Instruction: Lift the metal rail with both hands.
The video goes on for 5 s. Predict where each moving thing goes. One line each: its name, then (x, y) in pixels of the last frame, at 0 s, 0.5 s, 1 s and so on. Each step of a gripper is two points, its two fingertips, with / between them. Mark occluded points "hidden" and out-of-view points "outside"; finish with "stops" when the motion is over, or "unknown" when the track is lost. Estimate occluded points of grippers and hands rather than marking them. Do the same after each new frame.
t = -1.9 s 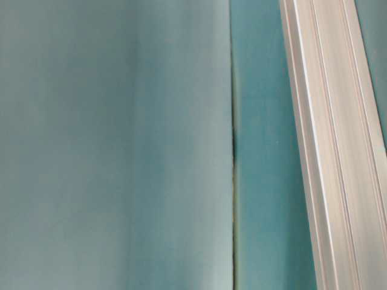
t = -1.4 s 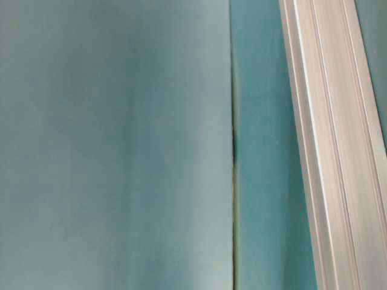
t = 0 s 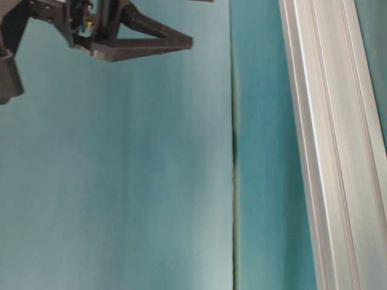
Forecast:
silver metal rail: (343, 151) (343, 151) (343, 151) (343, 151) (343, 151) (343, 151) (333, 152) (315, 152) (297, 153) (222, 155) (112, 151)
right gripper: (192, 43)/(213, 0) (219, 51)/(246, 5) (249, 52)/(282, 6) (274, 45)/(309, 2) (298, 37)/(334, 0) (306, 36)/(340, 0) (298, 34)/(332, 0) (285, 30)/(317, 0) (271, 27)/(303, 0) (202, 21)/(229, 0) (101, 7)/(120, 0)
left gripper: outside outside (271, 289)/(303, 289) (310, 289)/(347, 289) outside outside outside outside outside outside outside

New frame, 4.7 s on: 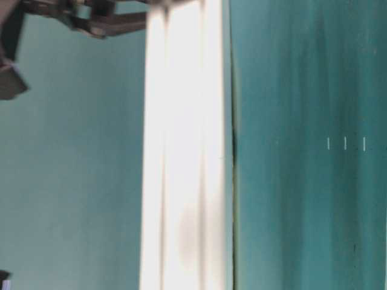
silver metal rail: (184, 156) (73, 149) hidden hidden (33, 136) (121, 140) (232, 145) (289, 148) (328, 149) (342, 149) (342, 149)
right gripper: (166, 18)/(190, 0) (66, 0)/(81, 0) outside outside outside outside (239, 0)/(257, 0) (272, 0)/(292, 0) (310, 0)/(331, 0) (325, 0)/(345, 0) (325, 0)/(345, 0)
left gripper: outside outside outside outside (21, 289)/(36, 289) (110, 289)/(126, 289) (221, 289)/(239, 289) (278, 289)/(297, 289) (316, 289)/(335, 289) (327, 289)/(347, 289) (327, 287)/(348, 289)

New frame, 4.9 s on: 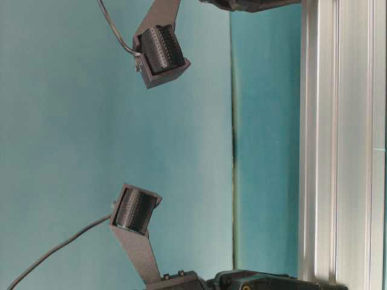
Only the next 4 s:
right gripper: (325, 0)/(345, 0) (325, 0)/(345, 0) (325, 0)/(345, 0) (320, 0)/(351, 0) (277, 7)/(304, 1) (183, 10)/(198, 1) (130, 2)/(142, 0) outside outside
left gripper: (327, 288)/(348, 289) (327, 285)/(349, 289) (324, 282)/(349, 287) (314, 273)/(357, 284) (275, 271)/(315, 286) (196, 277)/(212, 289) (148, 280)/(157, 289) outside outside

